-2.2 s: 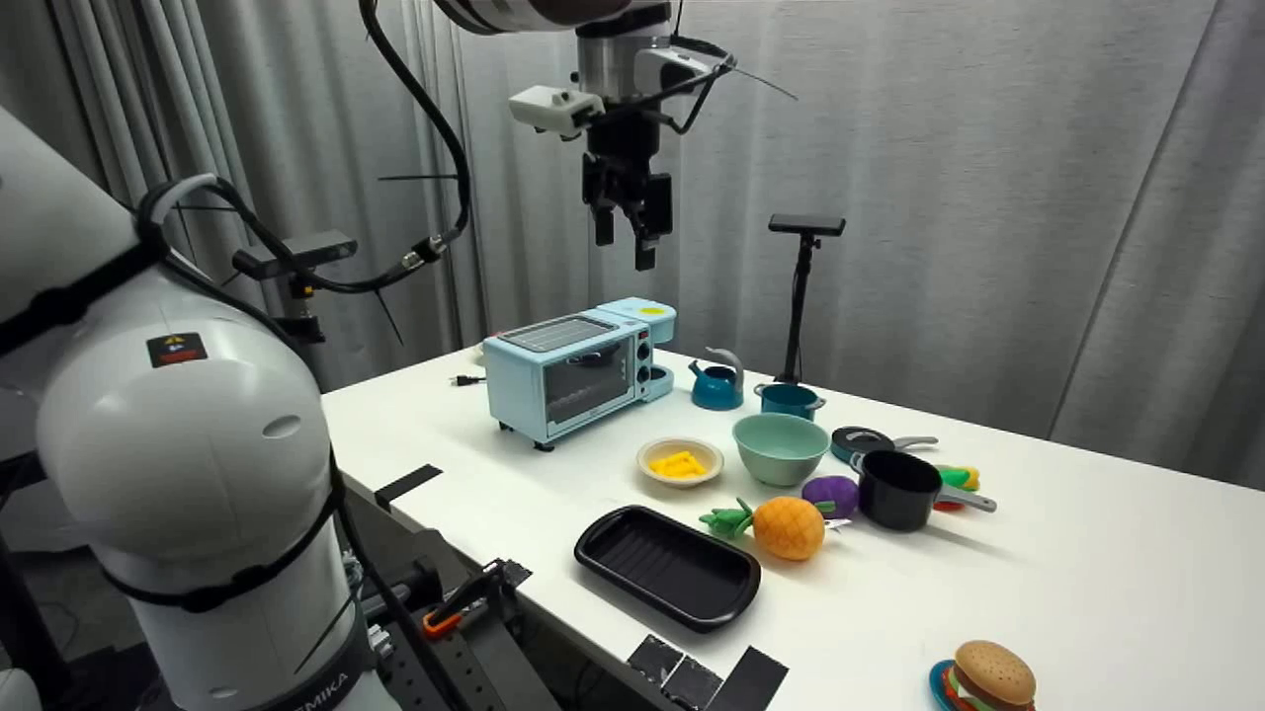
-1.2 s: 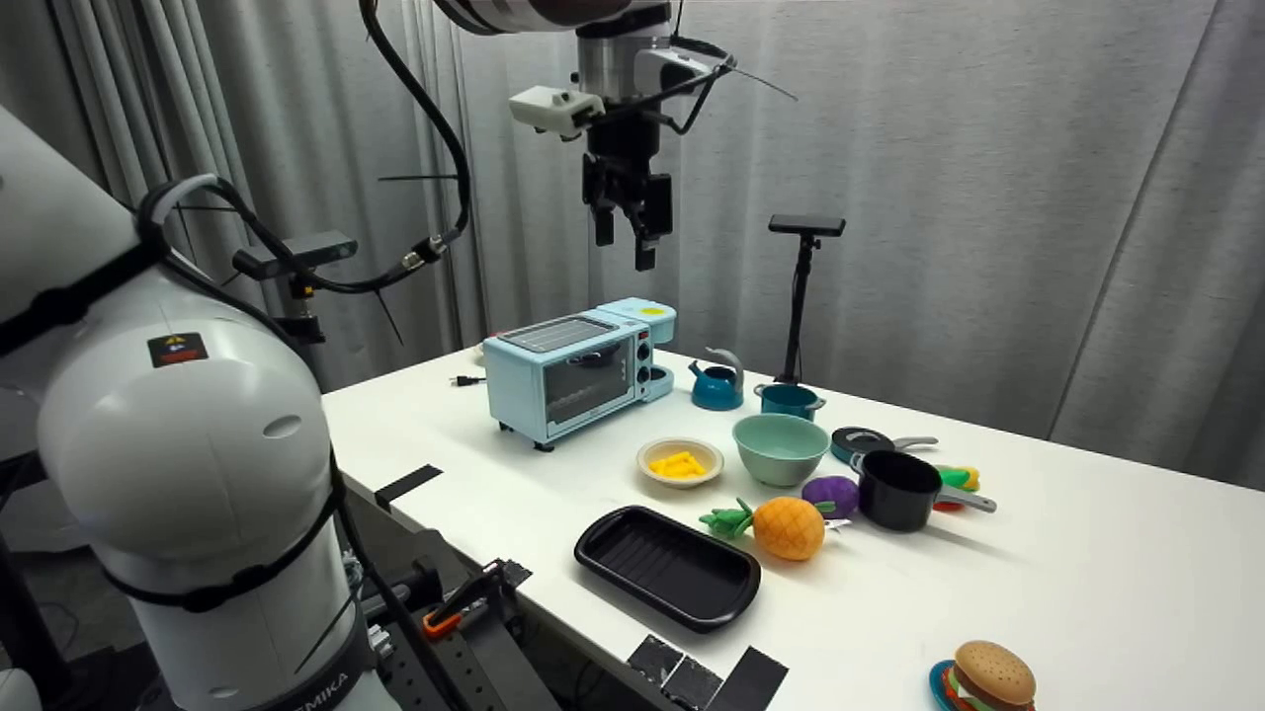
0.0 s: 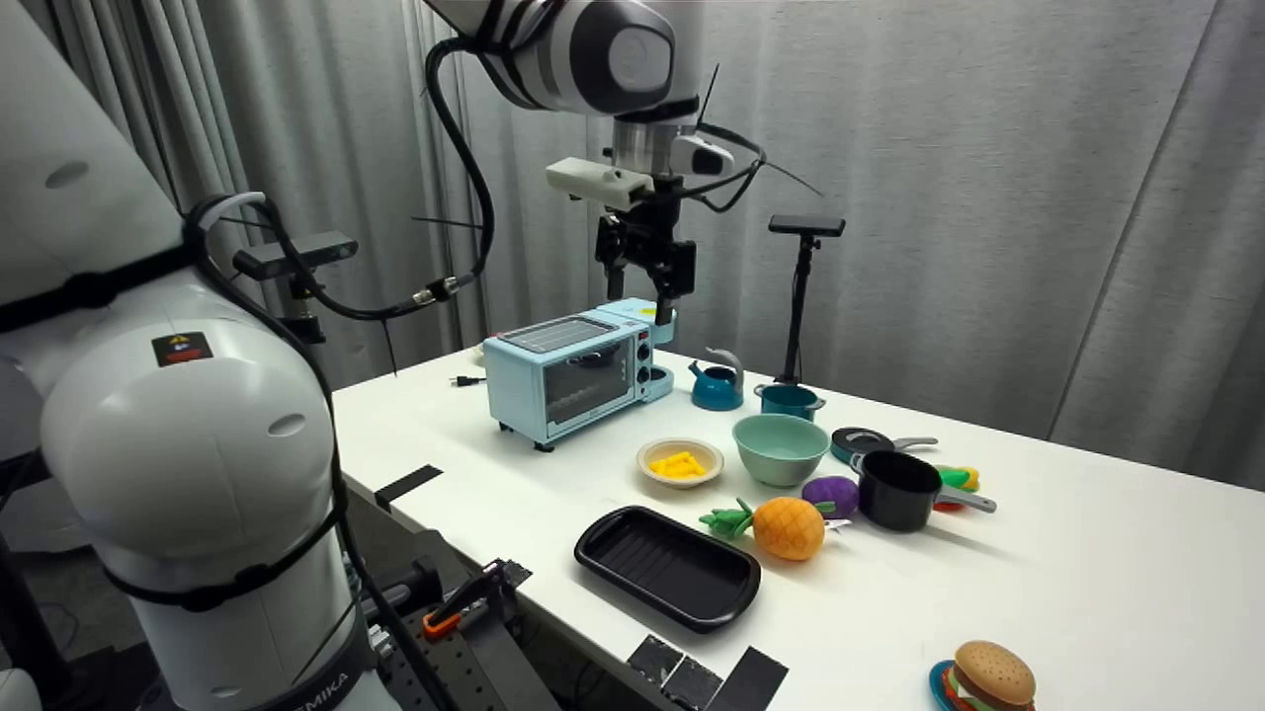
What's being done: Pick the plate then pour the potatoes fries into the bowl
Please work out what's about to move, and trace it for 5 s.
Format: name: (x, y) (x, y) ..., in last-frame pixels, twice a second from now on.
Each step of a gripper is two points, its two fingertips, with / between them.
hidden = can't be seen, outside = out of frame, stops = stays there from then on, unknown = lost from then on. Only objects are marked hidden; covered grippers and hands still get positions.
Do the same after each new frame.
gripper: (663, 322)/(618, 301) (672, 322)/(622, 302) (666, 338)/(616, 318) (634, 375)/(585, 359) (631, 405)/(579, 398) (635, 420)/(585, 418) (635, 421)/(586, 419) (643, 423)/(594, 423) (650, 438)/(603, 443) (657, 447)/(612, 457) (657, 457)/(613, 466)

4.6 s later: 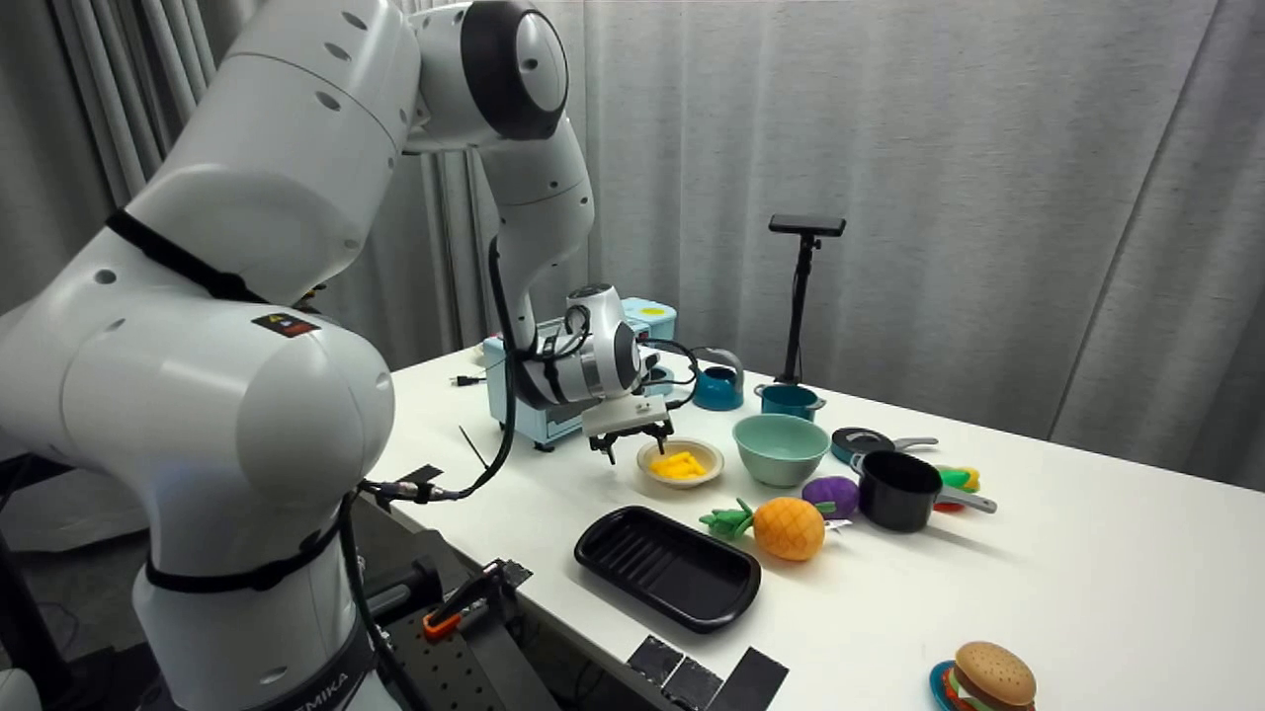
cream plate: (680, 462) (680, 462) (673, 459) (669, 452) (677, 438) (689, 406) (707, 385) (728, 370) (740, 373) (753, 377) (782, 374)
yellow toy fries: (678, 466) (677, 466) (671, 461) (667, 454) (673, 440) (685, 410) (703, 389) (726, 375) (737, 379) (749, 382) (778, 380)
gripper: (658, 450)/(614, 459) (656, 457)/(613, 466) (649, 456)/(619, 462) (641, 454)/(635, 455) (647, 440)/(645, 440) (657, 408)/(655, 408) (676, 385)/(673, 386) (699, 371)/(696, 372) (704, 380)/(702, 380) (712, 378)/(710, 378) (756, 368)/(753, 368)

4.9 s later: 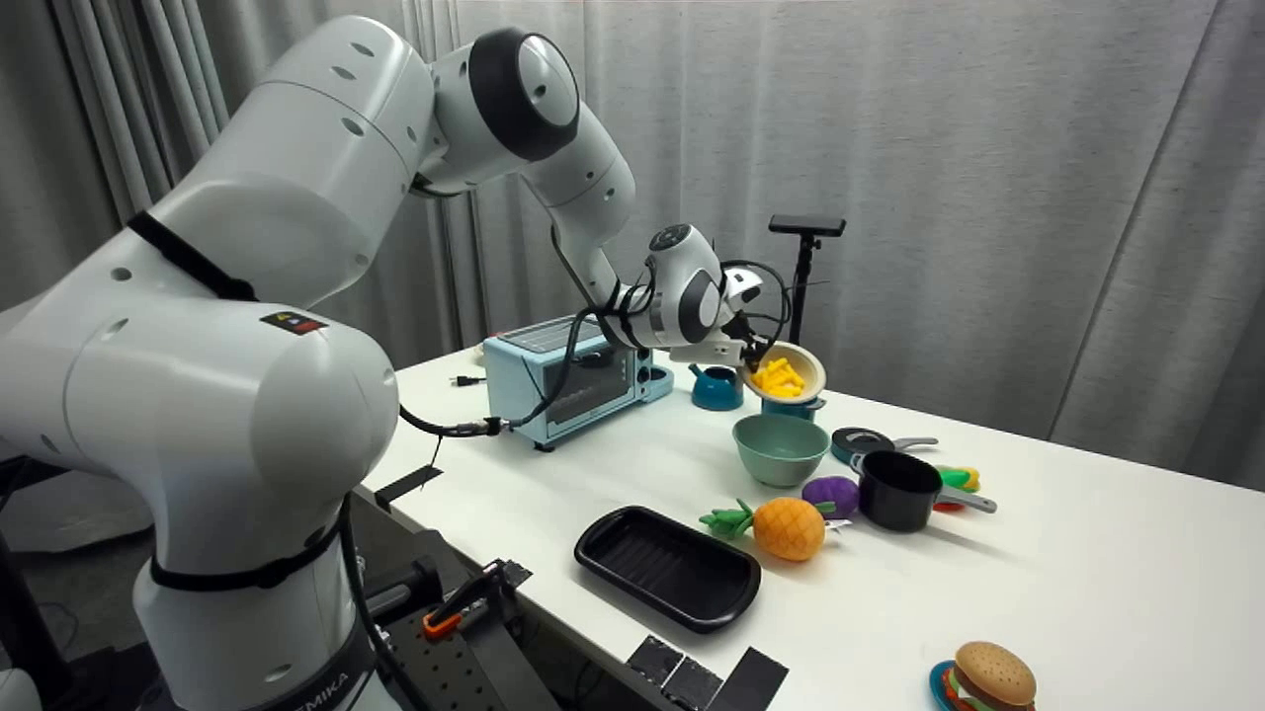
cream plate: (783, 373) (777, 381) (768, 388) (757, 395) (746, 401) (740, 404) (738, 403) (750, 397) (757, 395) (758, 395) (771, 399)
yellow toy fries: (779, 379) (773, 387) (764, 394) (753, 401) (741, 407) (735, 410) (735, 409) (748, 404) (755, 403) (756, 403) (769, 407)
gripper: (753, 368)/(751, 367) (759, 370)/(757, 370) (738, 379)/(736, 378) (733, 385)/(731, 385) (726, 389)/(724, 388) (720, 390)/(719, 388) (721, 387)/(720, 386) (731, 381)/(730, 380) (738, 380)/(736, 379) (739, 381)/(737, 380) (752, 382)/(751, 380)

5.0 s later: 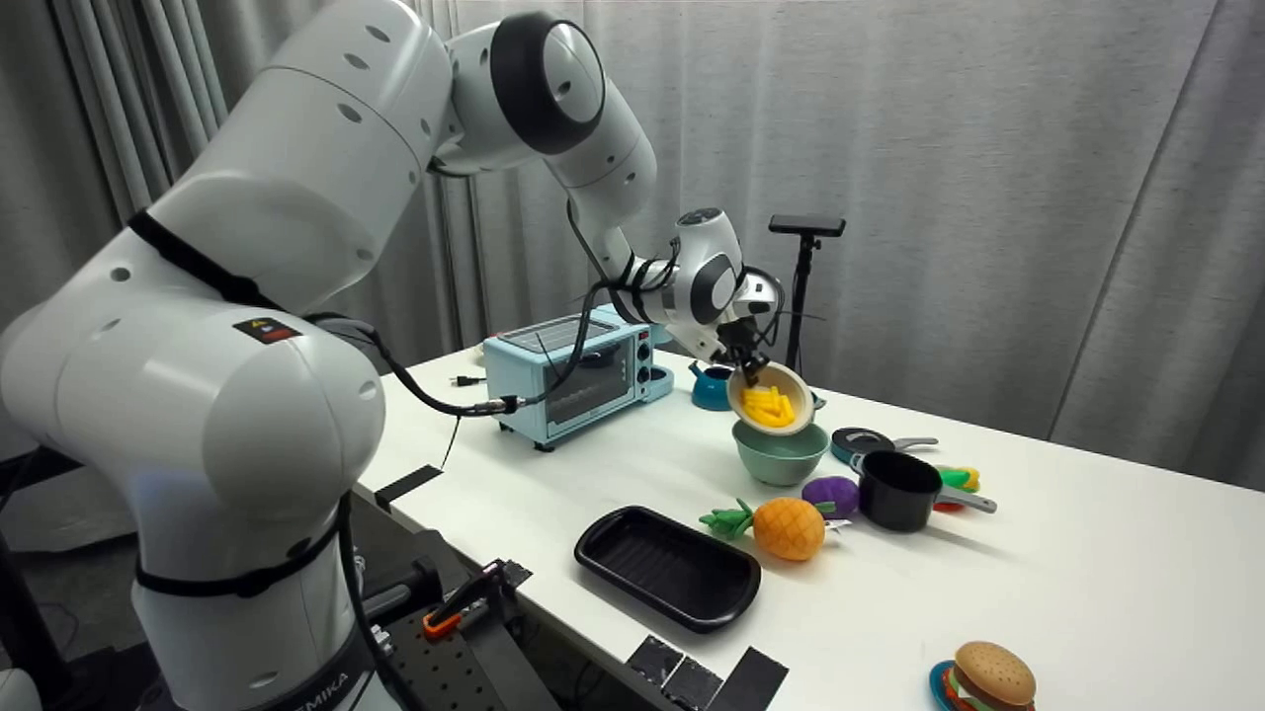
gripper: (752, 382)/(751, 380) (750, 390)/(749, 388) (768, 380)/(766, 378) (766, 369)/(765, 368) (770, 364)/(769, 362) (774, 359)/(774, 357) (784, 366)/(783, 364) (777, 373)/(777, 371) (767, 374)/(766, 372) (767, 368)/(767, 366) (779, 365)/(778, 363)

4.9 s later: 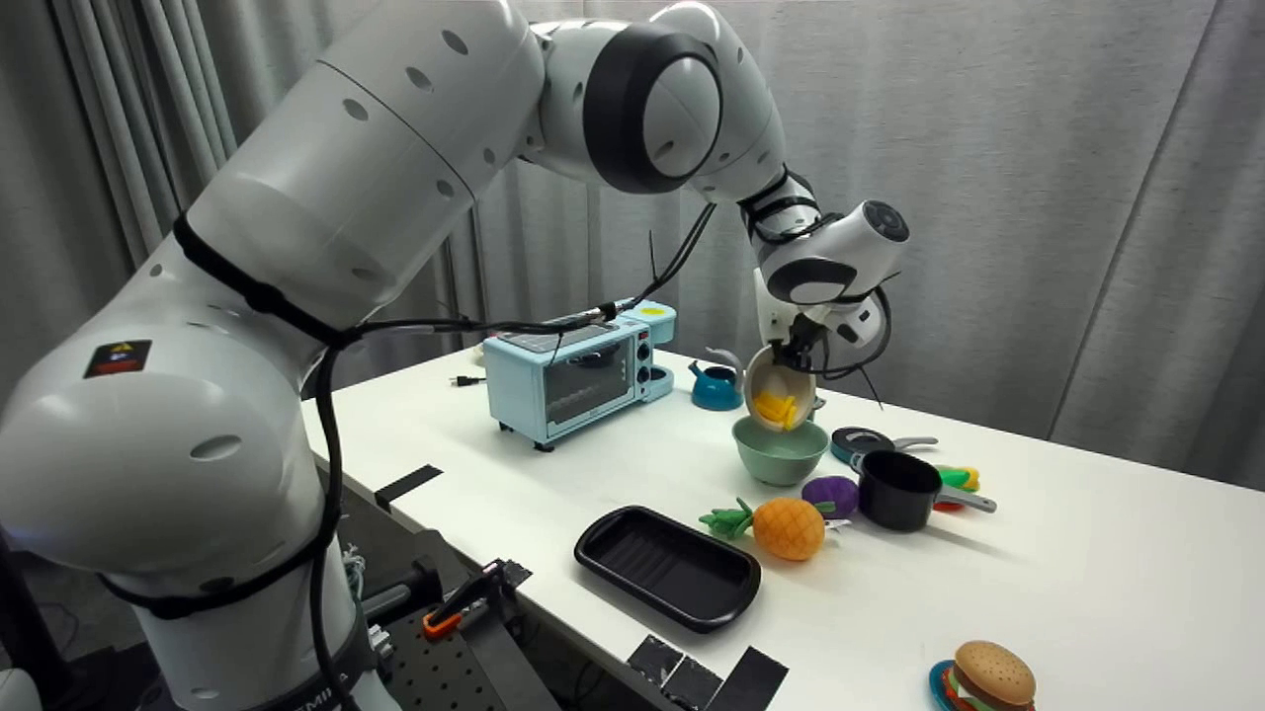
cream plate: (779, 389) (782, 387) (777, 379) (778, 371) (780, 365) (769, 368) (754, 374) (738, 380) (707, 392) (672, 406) (670, 416)
yellow toy fries: (775, 411) (786, 445) (779, 454) (777, 459) (777, 460) (777, 460) (777, 460) (777, 460) (784, 460) (793, 460) (797, 460)
gripper: (778, 365)/(777, 363) (782, 362)/(782, 360) (779, 356)/(779, 354) (782, 348)/(782, 345) (787, 342)/(787, 340) (770, 337)/(770, 335) (731, 345)/(730, 342) (719, 356)/(718, 355) (687, 372)/(686, 370) (639, 391)/(637, 390) (643, 403)/(641, 402)

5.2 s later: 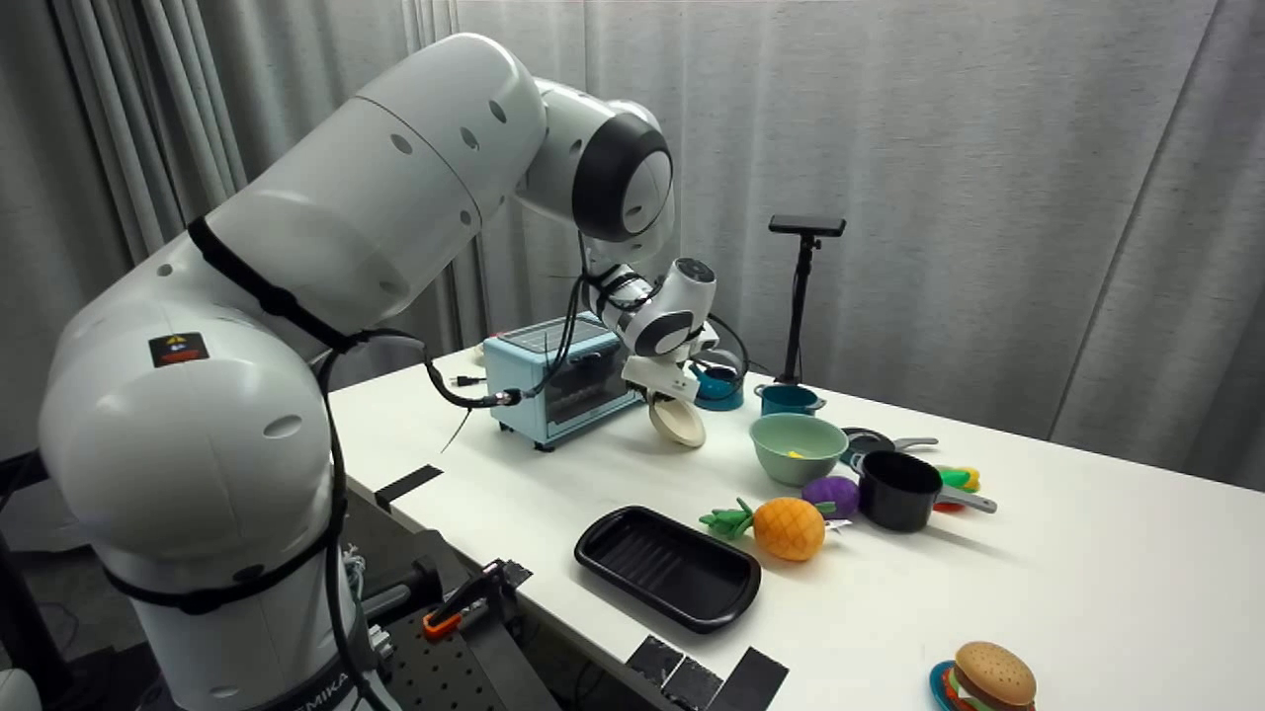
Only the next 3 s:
cream plate: (676, 419) (699, 430) (722, 441) stops
gripper: (651, 406)/(649, 405) (691, 427)/(688, 427) (706, 445)/(687, 443) (720, 442)/(677, 436) (736, 405)/(693, 399) (782, 357)/(738, 351) (805, 341)/(760, 334)

